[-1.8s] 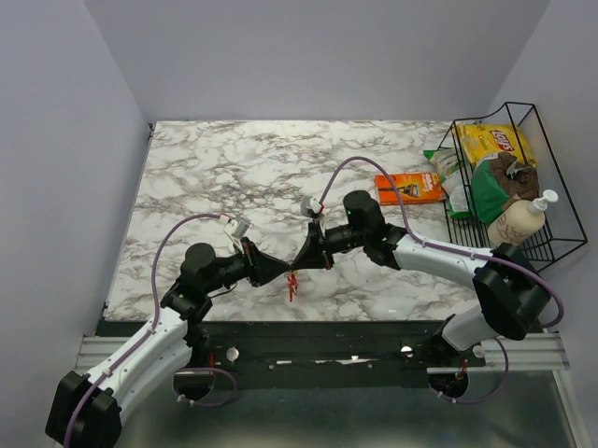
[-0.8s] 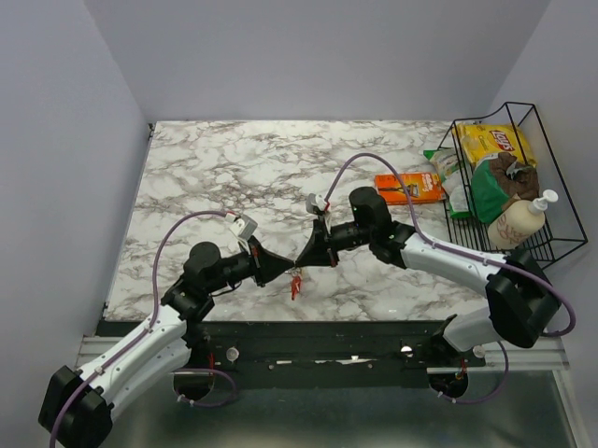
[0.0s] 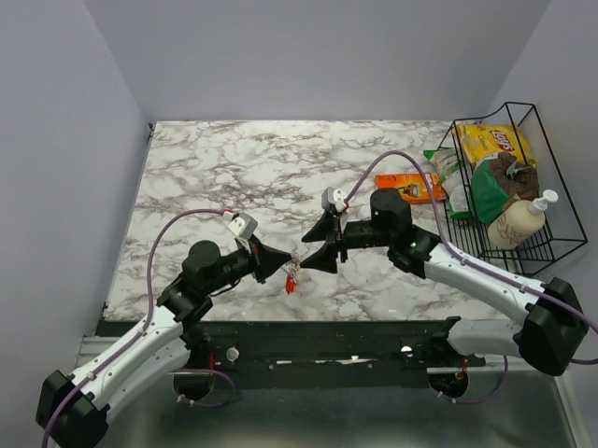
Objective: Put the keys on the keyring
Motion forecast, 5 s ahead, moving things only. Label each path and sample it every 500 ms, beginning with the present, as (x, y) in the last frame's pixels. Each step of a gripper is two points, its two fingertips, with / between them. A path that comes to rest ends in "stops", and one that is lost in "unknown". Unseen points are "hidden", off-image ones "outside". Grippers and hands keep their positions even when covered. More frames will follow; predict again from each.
metal keyring holder with red handle and keys: (292, 273) (291, 262) (283, 261) (284, 260) (278, 256) (279, 257) (281, 259) (283, 260) (289, 265) (304, 276) (309, 282)
robot's left gripper: (291, 255)/(291, 255) (284, 243)/(284, 243) (278, 244)/(278, 244) (279, 243)/(279, 243) (272, 237)/(272, 237) (272, 237)/(272, 237) (273, 238)/(273, 238) (274, 239)/(274, 239) (262, 226)/(273, 246) (276, 233)/(280, 254) (291, 246)/(290, 258)
robot's right gripper: (300, 263)/(302, 241) (307, 257)/(311, 231) (306, 247)/(309, 220) (301, 242)/(302, 223) (295, 241)/(295, 227) (284, 242)/(283, 233) (279, 241)/(279, 235) (277, 239)/(277, 239) (283, 244)/(283, 244) (301, 258)/(301, 258) (306, 266)/(306, 266)

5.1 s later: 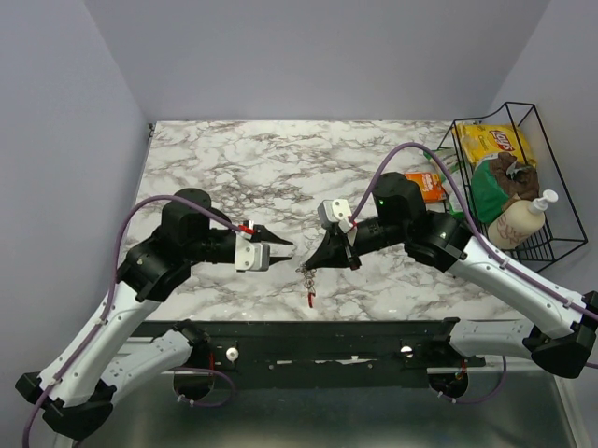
metal keyring holder with red handle and keys: (309, 283) (308, 283) (310, 281) (310, 279) (309, 277) (302, 274) (300, 272) (294, 261) (289, 260) (284, 259) (282, 261)
robot's left gripper: (293, 246)/(292, 257) (302, 249)/(301, 260) (304, 255)/(302, 266) (308, 259)/(307, 264) (308, 261)/(308, 261) (301, 257)/(301, 257) (298, 258)/(298, 258) (287, 248)/(287, 248) (282, 246)/(282, 246) (280, 249)/(280, 249) (277, 252)/(277, 252)
robot's right gripper: (306, 266)/(306, 266) (306, 265)/(306, 265) (307, 263)/(307, 263) (308, 261)/(308, 261) (310, 266)/(309, 255) (316, 258)/(320, 226) (313, 255)/(319, 224) (313, 251)/(321, 219) (309, 246)/(318, 217) (310, 239)/(326, 226) (308, 242)/(318, 239)

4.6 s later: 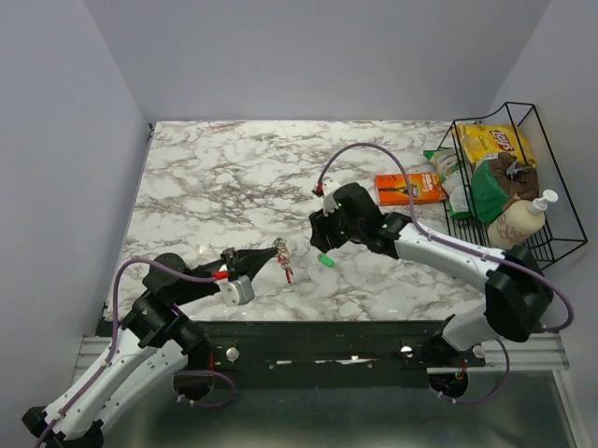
key with green tag: (326, 259) (326, 259) (326, 259) (326, 259) (325, 254) (315, 250) (304, 253) (303, 261) (298, 260) (295, 259) (296, 251)
robot's left gripper: (279, 250)/(279, 250) (277, 253)/(277, 253) (272, 257)/(272, 257) (272, 258)/(272, 258) (272, 259)/(272, 259) (272, 260)/(272, 260) (275, 259)/(275, 259) (279, 257)/(279, 257) (283, 254)/(283, 254) (285, 253)/(285, 253) (281, 250)/(281, 250)
robot's right gripper: (311, 241)/(324, 232) (310, 246)/(319, 243) (317, 254)/(326, 252) (318, 256)/(322, 256) (319, 254)/(319, 254) (317, 240)/(317, 240) (308, 239)/(308, 239) (302, 252)/(302, 252) (295, 250)/(295, 250) (293, 249)/(293, 249) (295, 238)/(295, 238)

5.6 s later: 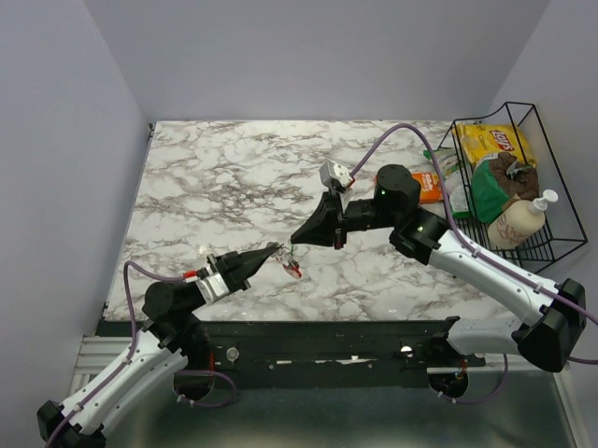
metal keyring holder with red handle and keys: (288, 260) (293, 265) (300, 280) (311, 280) (316, 244) (320, 229) (320, 246) (321, 255) (321, 257) stops
key with green tag: (292, 250) (300, 257) (317, 279) (325, 285) (330, 274) (335, 266) (339, 263) (339, 267) (336, 271) (334, 273) (332, 274)
robot's left gripper: (277, 246)/(277, 246) (287, 248)/(287, 248) (297, 264)/(297, 264) (308, 270)/(308, 270) (306, 242)/(306, 242) (322, 225)/(322, 225) (323, 266)/(323, 266) (325, 254)/(325, 254) (321, 267)/(321, 267) (319, 273)/(319, 273) (321, 275)/(321, 275)
robot's right gripper: (291, 239)/(291, 239) (295, 247)/(295, 247) (318, 274)/(318, 274) (323, 276)/(323, 276) (332, 260)/(332, 260) (340, 252)/(340, 252) (344, 251)/(344, 251) (340, 262)/(340, 262) (337, 260)/(337, 260) (334, 263)/(334, 263) (330, 263)/(330, 263)

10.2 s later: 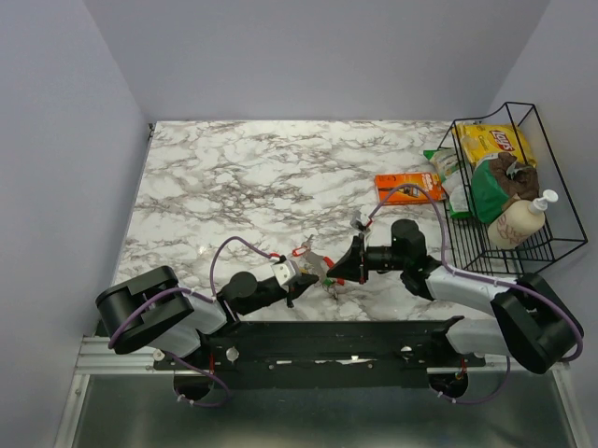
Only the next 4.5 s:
metal keyring holder with red handle and keys: (319, 267) (319, 267) (319, 267) (319, 267) (321, 270) (321, 272) (321, 272) (323, 273) (325, 275) (326, 277)
key with green tag: (328, 282) (327, 282) (327, 282) (327, 282) (327, 282) (328, 284) (327, 285) (331, 277) (338, 270) (345, 267)
robot's left gripper: (319, 277)/(319, 277) (320, 277)/(320, 277) (320, 277)/(320, 277) (321, 277)/(321, 277) (321, 278)/(321, 278) (321, 278)/(321, 278) (320, 279)/(320, 279) (316, 284)/(316, 284) (304, 262)/(323, 281) (281, 236)/(309, 240)
robot's right gripper: (327, 272)/(327, 272) (326, 274)/(326, 274) (326, 274)/(326, 274) (327, 275)/(327, 275) (327, 275)/(327, 275) (327, 275)/(327, 275) (328, 273)/(328, 273) (330, 272)/(330, 272) (340, 262)/(340, 262) (348, 261)/(355, 259)

